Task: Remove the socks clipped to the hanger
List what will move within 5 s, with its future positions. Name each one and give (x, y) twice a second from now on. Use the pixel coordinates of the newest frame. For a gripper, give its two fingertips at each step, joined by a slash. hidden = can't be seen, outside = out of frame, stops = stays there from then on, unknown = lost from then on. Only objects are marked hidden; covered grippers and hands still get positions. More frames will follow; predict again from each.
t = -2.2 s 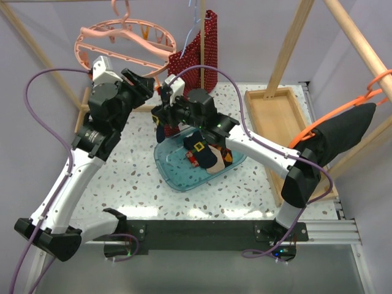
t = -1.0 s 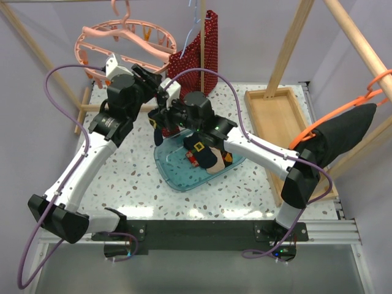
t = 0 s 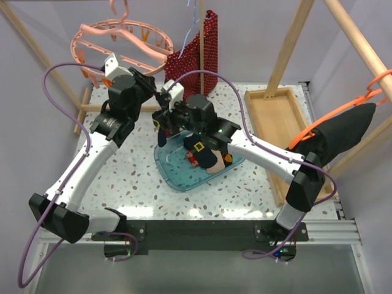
pink round clip hanger: (122, 47) (113, 49) (91, 53) (88, 55) (87, 57) (87, 58) (89, 58) (92, 57) (91, 51) (92, 49) (94, 49)
navy sock with yellow buckle: (162, 122) (185, 141) (195, 151) stops
brown argyle sock: hidden (161, 84) (150, 89) (146, 92) (146, 92) (149, 93) (152, 94) (154, 98) (155, 102) (148, 117) (141, 123)
beige sock with red cuff: hidden (162, 75) (144, 76) (140, 79) (140, 82) (142, 83) (144, 82) (145, 84) (146, 80) (140, 94) (137, 102)
robot's left gripper: (148, 80)/(152, 78) (134, 78)/(139, 75) (106, 81)/(111, 78) (103, 82)/(108, 80) (99, 80)/(104, 78) (99, 81)/(105, 79) (101, 81)/(107, 79) (98, 88)/(109, 84) (114, 100)/(130, 96) (124, 98)/(139, 92) (109, 98)/(124, 87)
robot's right gripper: (157, 117)/(157, 117) (180, 129)/(180, 129) (184, 140)/(194, 132) (137, 113)/(154, 98) (136, 111)/(154, 100) (148, 108)/(164, 98) (150, 105)/(156, 100) (154, 106)/(154, 105) (158, 103)/(158, 103) (150, 123)/(151, 123) (144, 127)/(144, 127)

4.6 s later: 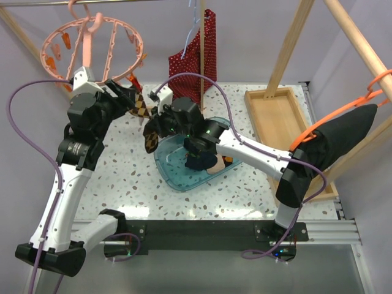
pink round clip hanger: (92, 49) (95, 50) (95, 50) (94, 50) (94, 51) (96, 54) (102, 55) (107, 55) (110, 56) (112, 55) (106, 51)
brown argyle sock: (146, 121) (140, 124) (142, 132) (145, 141) (155, 142) (181, 139) (198, 143) (199, 146) stops
beige sock with red cuff: (138, 98) (136, 103) (135, 105) (133, 106) (138, 103) (142, 97) (148, 90) (152, 92) (153, 102) (153, 106) (149, 111)
robot's left gripper: (119, 97)/(134, 90) (107, 98)/(122, 87) (107, 95)/(121, 85) (112, 87)/(114, 86) (115, 86)/(117, 84) (120, 85)/(123, 83) (129, 85)/(132, 84) (131, 85)/(134, 84) (131, 85)/(133, 85) (128, 85)/(131, 85) (112, 91)/(115, 90)
robot's right gripper: (149, 123)/(149, 123) (143, 128)/(143, 128) (143, 129)/(143, 129) (142, 131)/(142, 131) (156, 134)/(156, 134) (196, 124)/(196, 124) (206, 134)/(216, 129) (179, 127)/(196, 115) (145, 123)/(162, 110) (149, 107)/(150, 107) (147, 113)/(147, 113)

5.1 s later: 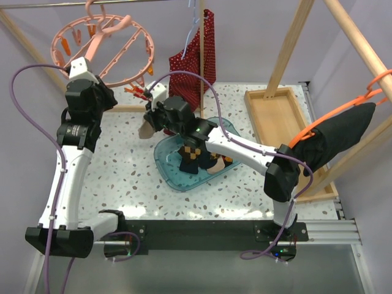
pink round clip hanger: (102, 50) (106, 50) (107, 51) (111, 50) (111, 51) (110, 50) (109, 50) (109, 49) (109, 48) (109, 51) (113, 51)
beige sock with red cuff: (146, 115) (146, 119) (145, 121) (142, 124) (140, 126) (140, 127) (139, 127) (139, 128) (146, 131) (171, 134) (186, 155)
robot's left gripper: (107, 92)/(111, 91) (104, 101)/(122, 97) (119, 89)/(134, 87) (134, 92)/(147, 86) (121, 99)/(133, 89) (121, 98)/(134, 86) (121, 97)/(133, 86) (128, 90)/(135, 84) (131, 88)/(134, 85) (125, 87)/(128, 85) (126, 89)/(136, 85)
robot's right gripper: (145, 116)/(145, 116) (141, 123)/(141, 123) (144, 126)/(144, 126) (139, 130)/(139, 130) (138, 131)/(138, 131) (138, 131)/(138, 131) (138, 131)/(138, 131) (138, 131)/(138, 131) (140, 131)/(140, 131) (173, 130)/(173, 130) (195, 139)/(197, 138)

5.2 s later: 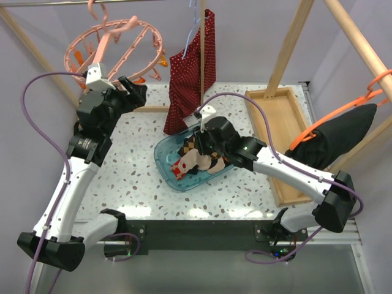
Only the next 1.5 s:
pink round clip hanger: (114, 51) (106, 47) (111, 51) (106, 48)
robot's left gripper: (127, 91)/(145, 86) (150, 105)/(168, 109) (183, 140)/(196, 149) (180, 172)/(185, 181)
robot's right gripper: (195, 143)/(200, 141) (191, 153)/(206, 145) (204, 165)/(223, 158) (222, 176)/(235, 174)

